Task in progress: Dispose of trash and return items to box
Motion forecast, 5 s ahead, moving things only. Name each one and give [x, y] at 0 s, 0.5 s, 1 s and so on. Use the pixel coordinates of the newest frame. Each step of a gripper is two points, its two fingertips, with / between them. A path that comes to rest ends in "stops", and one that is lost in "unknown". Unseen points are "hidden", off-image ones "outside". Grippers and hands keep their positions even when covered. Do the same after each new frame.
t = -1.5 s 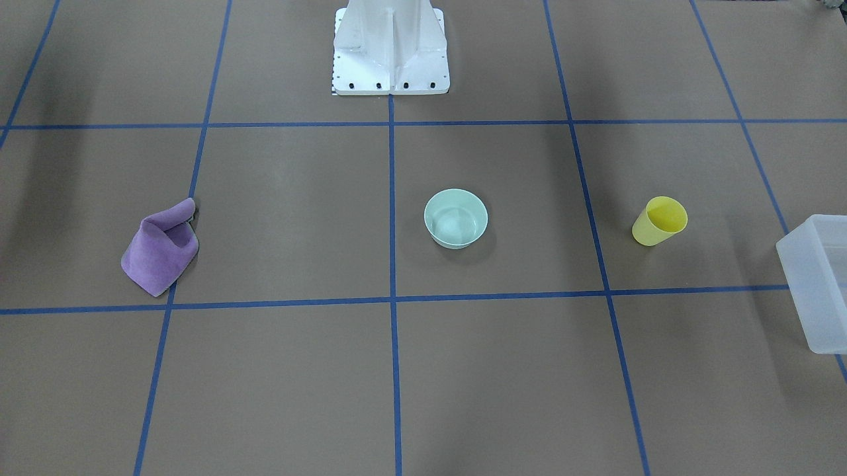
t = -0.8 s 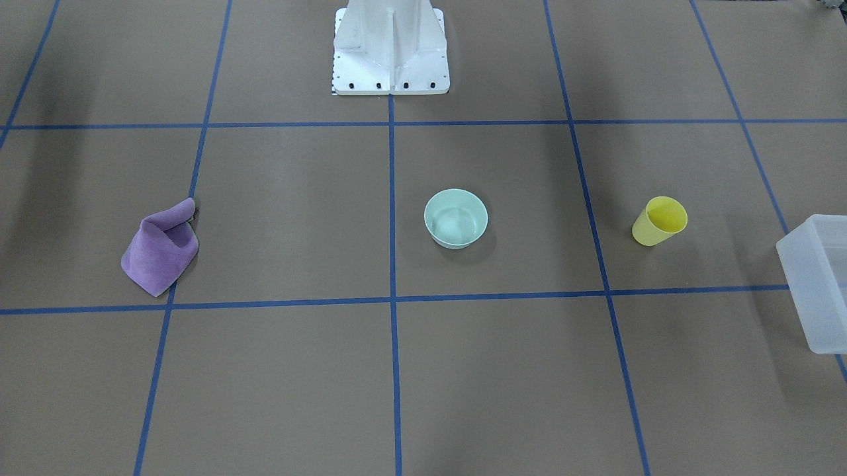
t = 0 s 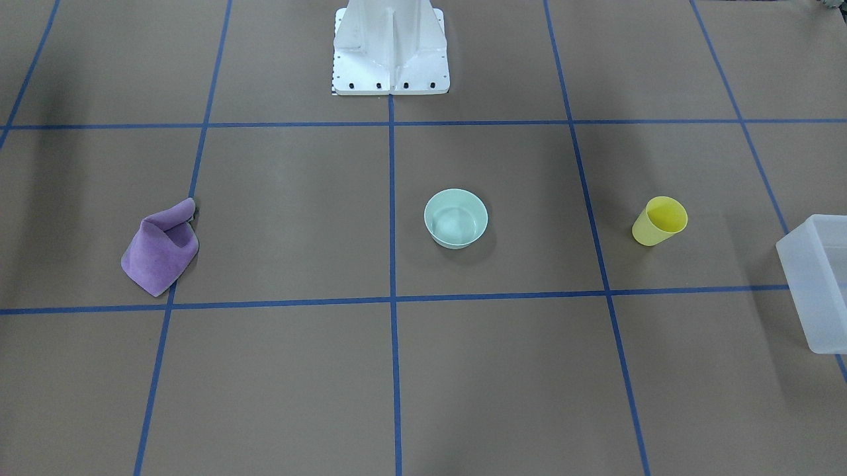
yellow cup: [659, 221] [659, 221] [659, 221] [659, 221] [657, 222] [657, 222] [724, 232] [791, 241] [843, 251] [842, 261] [842, 271]
right gripper: outside outside [723, 201]/[772, 216] [713, 205]/[753, 218] [694, 214]/[717, 222] [675, 223]/[680, 226] outside outside outside outside outside

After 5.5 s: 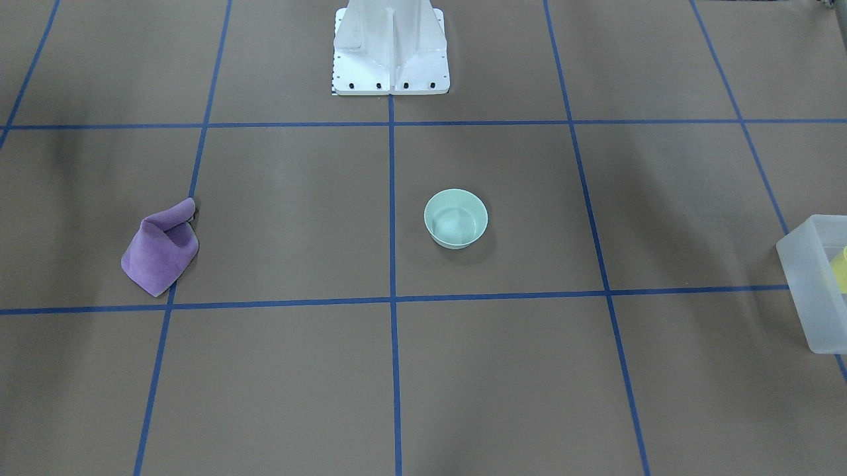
mint green bowl: [455, 218] [455, 218] [455, 218] [455, 218] [455, 218] [457, 217] [461, 213] [543, 223] [732, 248] hidden hidden
right gripper: outside outside [735, 216]/[783, 222] [650, 216]/[694, 220] [542, 216]/[580, 216] [468, 215]/[496, 214] [480, 213]/[490, 214] [566, 227]/[570, 228] [759, 254]/[764, 255] outside outside

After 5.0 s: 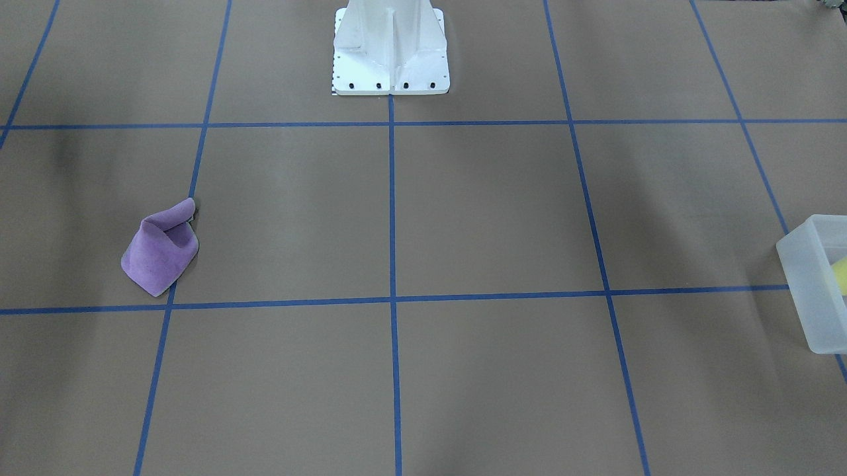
left gripper: outside outside outside outside outside outside [129, 222]/[73, 218] [146, 229]/[110, 226] [161, 233]/[138, 230] [165, 228]/[133, 224] [157, 228]/[138, 226]

